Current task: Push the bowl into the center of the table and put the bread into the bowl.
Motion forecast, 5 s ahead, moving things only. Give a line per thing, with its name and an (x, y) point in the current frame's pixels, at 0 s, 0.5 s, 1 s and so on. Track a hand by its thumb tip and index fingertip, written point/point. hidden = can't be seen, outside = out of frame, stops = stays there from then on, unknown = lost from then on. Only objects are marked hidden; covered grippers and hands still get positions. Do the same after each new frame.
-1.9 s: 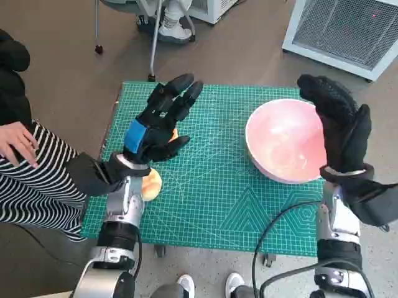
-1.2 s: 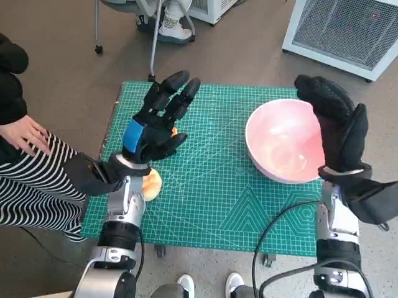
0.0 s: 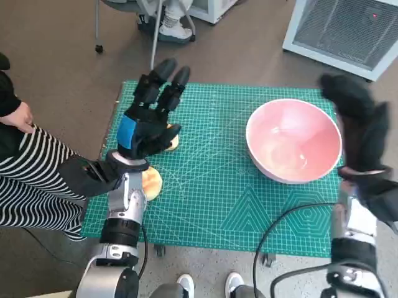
pink bowl: (293, 141) (293, 141) (293, 141) (293, 141) (277, 142) (256, 146) (243, 148) (238, 150) stops
left robot hand: (179, 127)/(187, 68) (182, 128)/(188, 70) (179, 125)/(185, 68) (174, 125)/(178, 67) (172, 125)/(176, 67) (171, 126)/(174, 68) (170, 129)/(173, 71) (170, 130)/(174, 72) (175, 129)/(178, 71) (182, 131)/(188, 68) (179, 132)/(186, 69)
right robot hand: (385, 103)/(324, 78) (397, 102)/(386, 76) (397, 107)/(391, 92) (387, 112)/(362, 104) (365, 110)/(334, 104) (340, 103)/(310, 98) (326, 101)/(295, 96) (320, 98)/(290, 94) (340, 91)/(297, 75) (350, 100)/(296, 73) (350, 109)/(293, 78)
human hand: (32, 118)/(32, 130) (27, 122)/(28, 134) (25, 124)/(25, 137) (20, 123)/(24, 136) stops

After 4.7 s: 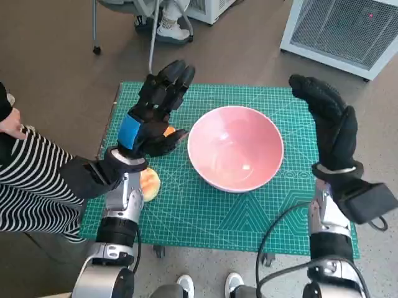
left robot hand: (186, 132)/(193, 67) (174, 132)/(182, 70) (163, 133)/(171, 72) (151, 134)/(160, 75) (153, 141)/(161, 90) (154, 147)/(163, 105) (155, 153)/(164, 118) (155, 153)/(166, 120) (155, 153)/(168, 123) stops
right robot hand: (351, 107)/(294, 77) (350, 110)/(292, 79) (349, 112)/(290, 82) (348, 115)/(289, 84) stops

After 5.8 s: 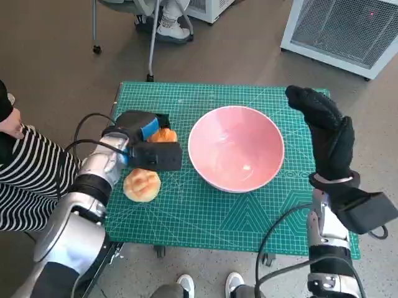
oblong ridged bread: (155, 140) (172, 99) (197, 85) (213, 105) (227, 132) (237, 154) (236, 160) stops
left robot hand: (156, 151)/(169, 126) (171, 116)/(186, 82) (193, 103)/(217, 70) (206, 121)/(235, 91) (218, 146)/(249, 120) (225, 165)/(260, 139) (211, 159)/(251, 122) (175, 154)/(211, 106) (132, 168)/(161, 113) (119, 189)/(149, 138) (121, 204)/(153, 157)
right robot hand: (348, 118)/(290, 88) (346, 118)/(287, 89) (345, 118)/(287, 89) (348, 120)/(288, 90) (351, 124)/(291, 93) (354, 127)/(293, 95) (356, 129)/(295, 96) (356, 131)/(295, 98) (352, 131)/(291, 99) (349, 131)/(288, 99) (349, 129)/(288, 99)

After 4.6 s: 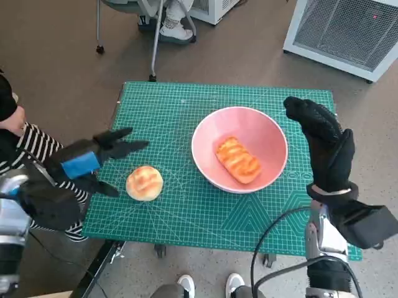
round bread bun: (143, 184) (143, 184) (144, 181) (146, 178) (147, 176) (151, 172) (171, 146) (213, 134) (217, 146) (217, 153) (213, 151)
left robot hand: (118, 194)/(148, 143) (121, 206)/(154, 160) (132, 202)/(160, 159) (144, 197)/(166, 158) (149, 193)/(170, 161) (146, 186)/(175, 163) (158, 159)/(196, 137) (199, 146)/(243, 125) (209, 158)/(250, 133) (215, 164)/(258, 132) (215, 155)/(256, 104)
right robot hand: (348, 130)/(288, 99) (349, 129)/(288, 99) (350, 129)/(289, 99) (351, 128)/(289, 98) (351, 128)/(290, 98) (350, 127)/(289, 98) (351, 125)/(290, 96) (354, 125)/(292, 96) (360, 128)/(298, 96) stops

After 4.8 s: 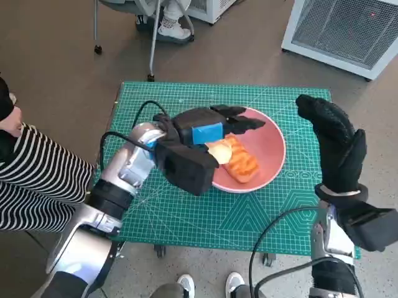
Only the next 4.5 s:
left robot hand: (215, 163)/(264, 124) (215, 143)/(244, 75) (197, 117)/(208, 40) (195, 118)/(210, 42) (193, 120)/(212, 44) (191, 121)/(214, 47) (191, 121)/(214, 48) stops
right robot hand: (361, 130)/(300, 97) (360, 130)/(299, 97) (363, 116)/(298, 82) (365, 108)/(298, 74) (367, 100)/(297, 66) (369, 92)/(297, 58) stops
human hand: (22, 122)/(19, 137) (21, 123)/(19, 137) (26, 120)/(22, 135) (25, 121)/(22, 135) (25, 121)/(22, 135) (24, 122)/(21, 135) (25, 122)/(22, 136) (27, 124)/(23, 139) (28, 126)/(23, 143) (29, 127)/(23, 144)

